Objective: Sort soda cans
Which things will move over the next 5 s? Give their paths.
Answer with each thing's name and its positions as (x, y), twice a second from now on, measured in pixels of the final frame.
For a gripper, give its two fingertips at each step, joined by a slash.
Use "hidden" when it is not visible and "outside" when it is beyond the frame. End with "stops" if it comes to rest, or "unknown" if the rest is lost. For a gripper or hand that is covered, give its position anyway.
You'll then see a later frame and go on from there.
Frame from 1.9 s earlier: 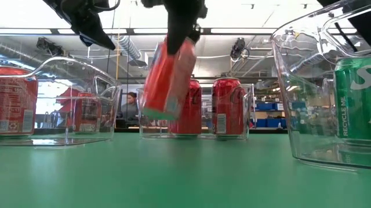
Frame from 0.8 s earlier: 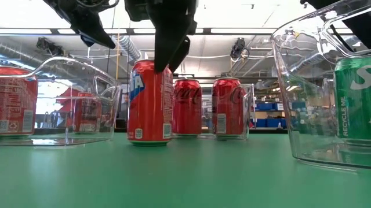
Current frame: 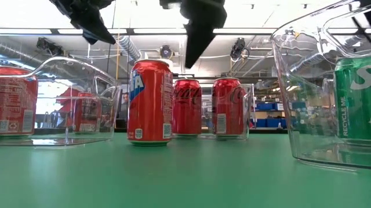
robot's left gripper: (115, 43)/(115, 43) (127, 39)/(126, 38) (123, 40)/(118, 35) (141, 55)/(122, 40) (157, 58)/(146, 36) (154, 70)/(140, 51) (155, 74)/(142, 56) (157, 77)/(143, 56) (156, 74)/(142, 52) (155, 66)/(137, 47) (154, 68)/(135, 48)
robot's right gripper: (188, 68)/(188, 67) (196, 41)/(196, 41) (213, 37)/(213, 37) (214, 38)/(214, 38) (217, 34)/(217, 34) stops

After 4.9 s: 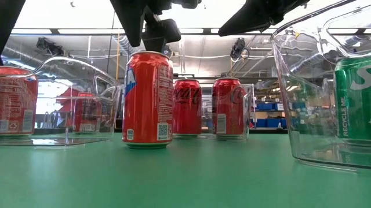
orange Fanta can: (148, 100) (148, 100) (147, 100) (151, 78) (151, 53) (131, 38) (95, 49) (57, 85) (49, 104) (51, 101) (52, 101)
robot's left gripper: (154, 66)/(135, 46) (153, 79)/(133, 62) (154, 77)/(136, 64) (147, 62)/(132, 50) (156, 27)/(146, 13) (138, 9)/outside (95, 32)/(89, 20) (65, 66)/(56, 58) (54, 81)/(42, 74) (56, 78)/(44, 68) (58, 78)/(44, 67)

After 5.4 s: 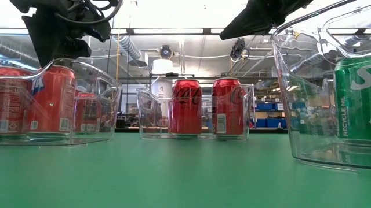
robot's left gripper: (62, 79)/(47, 69) (56, 78)/(40, 65) (66, 66)/(54, 55) (95, 71)/(93, 66) (145, 62)/(148, 58) (150, 78)/(151, 77) (156, 69)/(156, 69) (141, 60)/(141, 60) stops
robot's right gripper: (221, 37)/(221, 37) (221, 37)/(221, 37) (221, 37)/(221, 37) (220, 39)/(220, 39) (206, 53)/(207, 53) (201, 53)/(206, 58) (180, 69)/(189, 73) (174, 91)/(189, 94) (179, 100)/(196, 102) (179, 105)/(194, 108) (184, 100)/(194, 102)

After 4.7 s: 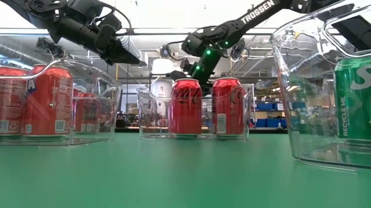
green Sprite can: hidden (201, 101) (222, 60) (263, 29) (319, 31) (339, 48) (340, 68) (344, 83) (348, 93) (351, 94) (354, 95)
robot's right gripper: (181, 104)/(191, 106) (187, 92)/(197, 94) (210, 45)/(219, 50) outside/(248, 4) outside (302, 15)/(314, 25) (312, 56)/(325, 57) (313, 70)/(324, 68) (320, 77)/(327, 73) (317, 59)/(315, 62) (347, 55)/(325, 62)

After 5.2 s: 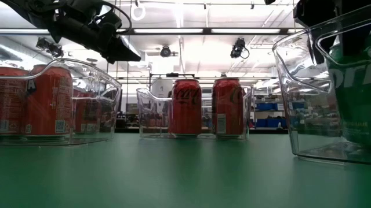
robot's left gripper: (140, 59)/(140, 59) (141, 58)/(141, 58) (141, 57)/(141, 57) (141, 58)/(141, 58) (141, 58)/(141, 58) (131, 58)/(131, 58) (114, 48)/(115, 46) (92, 76)/(93, 73) (91, 85)/(90, 86) (87, 91)/(91, 89) (86, 98)/(92, 96)
robot's right gripper: (352, 55)/(324, 62) (361, 56)/(323, 61) (349, 58)/(320, 65) (321, 65)/(300, 71) (293, 75)/(284, 75) (259, 77)/(258, 77) (217, 42)/(217, 42) stops

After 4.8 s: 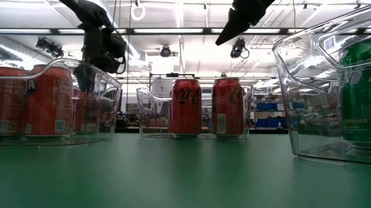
orange soda can: (87, 113) (87, 113) (87, 113) (87, 113) (87, 113) (94, 108) (99, 111) stops
robot's left gripper: (86, 95)/(92, 93) (86, 100)/(92, 98) (88, 101)/(95, 99) (84, 104)/(91, 103) (85, 105)/(91, 103) (94, 93)/(99, 91) (100, 93)/(104, 90) (99, 101)/(104, 99) (100, 101)/(104, 99) (99, 101)/(102, 98) (101, 99)/(104, 97)

